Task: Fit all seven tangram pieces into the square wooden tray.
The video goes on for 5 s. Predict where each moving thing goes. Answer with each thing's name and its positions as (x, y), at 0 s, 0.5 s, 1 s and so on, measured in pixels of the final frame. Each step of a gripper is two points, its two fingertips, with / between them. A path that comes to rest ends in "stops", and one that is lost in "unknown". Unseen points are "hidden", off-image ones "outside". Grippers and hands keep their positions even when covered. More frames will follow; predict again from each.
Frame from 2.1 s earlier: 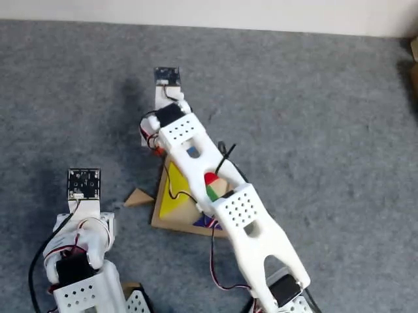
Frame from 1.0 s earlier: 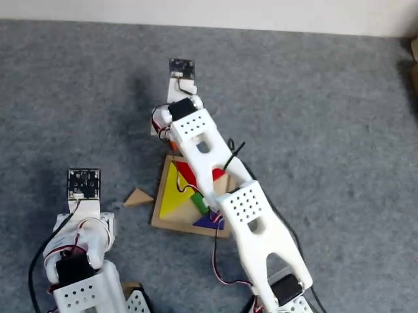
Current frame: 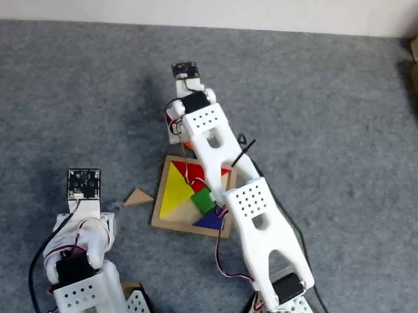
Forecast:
orange parallelogram piece: (195, 138) (201, 132) (203, 123) (200, 152) (196, 178) (192, 193) (187, 207) (184, 214) stops
right gripper: (201, 136)/(185, 139) (209, 129)/(193, 134) (211, 121)/(195, 125) (206, 147)/(193, 157) (201, 171)/(191, 185) (195, 186)/(187, 200) (189, 200)/(184, 215) (190, 204)/(185, 219) (195, 200)/(190, 216) (205, 194)/(199, 209) (219, 186)/(212, 199)

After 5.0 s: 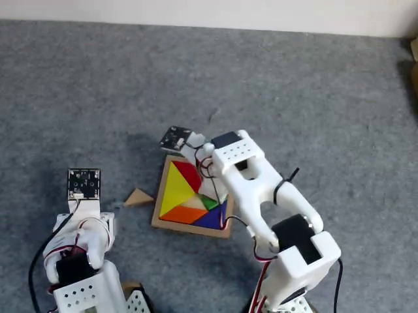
small light blue triangle: hidden hidden hidden hidden hidden (231, 158) (245, 160) (253, 163) (257, 166) (259, 168) (261, 170)
right gripper: (219, 186)/(212, 199) (221, 175)/(210, 188) (215, 160)/(201, 171) (219, 155)/(205, 165) (222, 154)/(208, 163) (229, 153)/(215, 161) (247, 153)/(233, 159) (257, 154)/(243, 160) (260, 157)/(245, 162) (262, 163)/(246, 168) (263, 166)/(248, 170)

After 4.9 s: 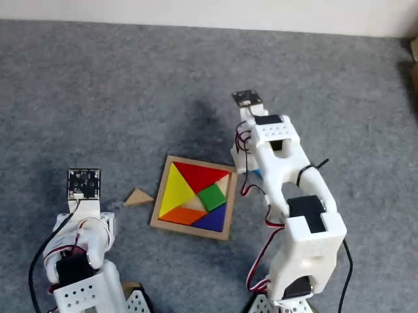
small light blue triangle: (261, 170) (262, 171) (249, 176) (236, 181) (225, 185) (226, 186) (225, 185) (225, 185) (225, 185) (225, 185) hidden
right gripper: (263, 166)/(247, 170) (267, 166)/(253, 170) (254, 171)/(239, 175) (240, 176)/(226, 180) (230, 180)/(216, 184) (232, 180)/(217, 184) (238, 179)/(224, 184) (236, 180)/(222, 186) (233, 183)/(219, 188) (232, 179)/(219, 183) (238, 184)/(225, 189)

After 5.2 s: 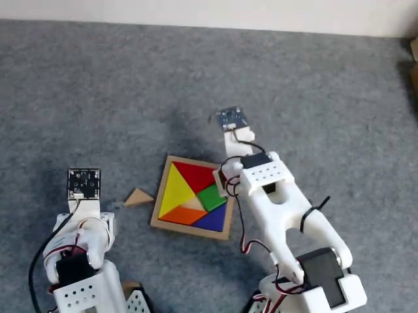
small tan wooden triangle: (138, 198) (138, 198) (138, 198) (138, 198) (138, 198) (138, 193) (139, 180) (148, 179) (164, 185) (179, 191) (186, 196)
left gripper: (88, 233)/(95, 233) (86, 232)/(94, 233) (83, 224)/(93, 227) (105, 203)/(124, 219) (121, 193)/(139, 212) (129, 186)/(141, 203) (133, 172)/(141, 188) (145, 171)/(150, 186) (162, 177)/(165, 193) (179, 184)/(180, 200) (154, 191)/(158, 202)
right gripper: (240, 186)/(228, 191) (248, 189)/(236, 193) (282, 199)/(271, 201) (298, 218)/(289, 218) (305, 226)/(296, 226) stops

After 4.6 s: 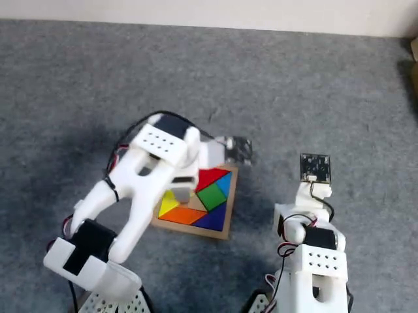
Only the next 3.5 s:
small tan wooden triangle: (182, 192) (187, 197) (191, 201) (194, 204) stops
left gripper: (182, 185)/(184, 201) (148, 192)/(151, 203) (113, 199)/(119, 204) (94, 209)/(101, 211) (97, 222)/(105, 224) (101, 228)/(108, 230) (103, 232)/(110, 233) (103, 233)/(110, 234)
right gripper: (304, 228)/(295, 227) (304, 228)/(295, 227) (304, 228)/(295, 227) (305, 228)/(296, 228) (305, 230)/(297, 230) (304, 235)/(296, 234) (302, 240)/(295, 239) (302, 240)/(295, 239)

